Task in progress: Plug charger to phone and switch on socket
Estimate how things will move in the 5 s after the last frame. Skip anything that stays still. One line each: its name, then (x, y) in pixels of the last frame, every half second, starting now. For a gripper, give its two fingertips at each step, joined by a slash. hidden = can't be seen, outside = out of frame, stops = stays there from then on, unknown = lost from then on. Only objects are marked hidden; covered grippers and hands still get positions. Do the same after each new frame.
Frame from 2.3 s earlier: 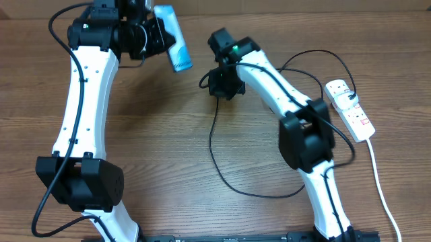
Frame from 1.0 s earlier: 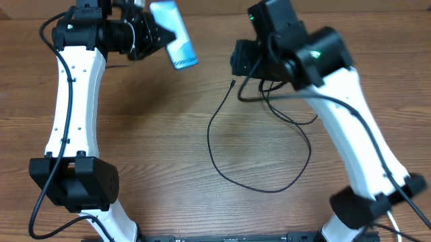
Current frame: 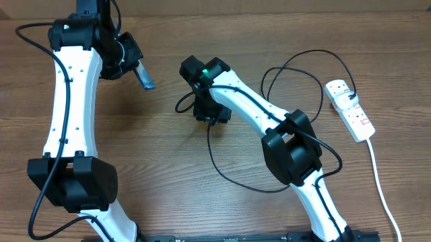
Galaxy smartphone: (135, 59) (137, 59) (137, 59) (138, 59) (139, 57) (139, 56) (139, 56) (139, 56) (139, 56) (139, 56) (144, 53)
black charger cable: (281, 121) (282, 122) (285, 123) (290, 126) stops
robot's right gripper: (208, 120)/(221, 121) (210, 127)/(216, 127) (225, 144)/(225, 144) (240, 162)/(240, 162) (250, 176)/(263, 173) (236, 155)/(263, 154) (231, 131)/(251, 132) (244, 131)/(251, 131) (241, 133)/(245, 133) stops

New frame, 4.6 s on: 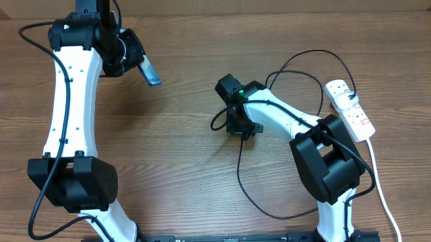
Galaxy smartphone: (139, 56) (146, 52) (160, 42) (183, 30) (203, 28) (209, 31) stops
black charger cable: (292, 128) (292, 128) (290, 126) (285, 121) (282, 119) stops
robot's left gripper: (140, 60)/(140, 60) (140, 60)/(141, 60) (166, 35)/(166, 35) (185, 22)/(185, 22) (205, 29)/(205, 29) (207, 31)/(207, 31) stops
robot's right gripper: (243, 131)/(247, 131) (244, 132)/(244, 132) (225, 121)/(225, 121) (221, 98)/(221, 98) (214, 98)/(214, 98) (219, 90)/(219, 90) (218, 90)/(218, 90) (217, 88)/(217, 88) stops

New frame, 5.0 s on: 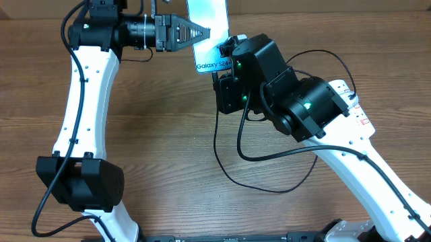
Galaxy smartphone: (209, 32) (208, 32) (206, 36) (207, 56) (210, 83) (211, 96) (209, 101) (209, 104) stops
black charger cable: (281, 117) (281, 117) (279, 118) (278, 123) (277, 129) (277, 132) stops
robot's left gripper: (207, 32)/(207, 32) (206, 32)/(206, 32) (205, 32)/(205, 32) (201, 59)/(202, 59) (210, 86)/(210, 86) (210, 96)/(210, 96) (208, 102)/(209, 102) (206, 105)/(209, 103) (194, 107)/(214, 101) (174, 100)/(202, 93) (130, 38)/(168, 28)
robot's right gripper: (218, 86)/(218, 86) (218, 84)/(218, 84) (216, 86)/(227, 83) (222, 84)/(250, 81) (239, 84)/(268, 85) (239, 85)/(267, 86) (239, 85)/(268, 86) (241, 89)/(270, 90) (237, 90)/(275, 92) (263, 85)/(301, 93) (322, 72)/(357, 91)

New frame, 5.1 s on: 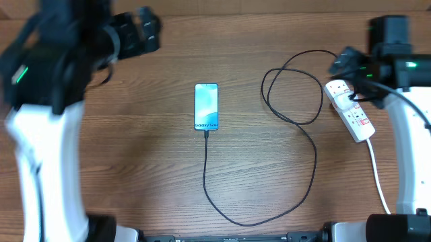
robot's left gripper: (107, 38)/(150, 26) (92, 67)/(137, 53) stops
robot's right gripper: (340, 68)/(373, 90) (410, 76)/outside (400, 94)/(422, 123) (383, 93)/(410, 114) (377, 97)/(406, 117) (370, 102)/(398, 121) (363, 106)/(389, 124) (361, 107)/(387, 126) (364, 103)/(389, 123) (362, 103)/(387, 122) (359, 106)/(384, 126)

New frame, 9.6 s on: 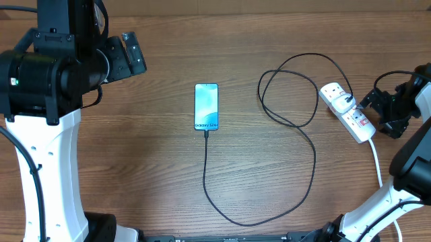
robot's right gripper: (361, 107)/(385, 128) (360, 108)/(384, 128) (358, 107)/(382, 127) (358, 108)/(382, 127) (358, 108)/(382, 127) (356, 109)/(381, 128) (353, 112)/(379, 131) (372, 95)/(405, 117) (349, 127)/(389, 146) (345, 145)/(383, 166) (352, 128)/(392, 148)

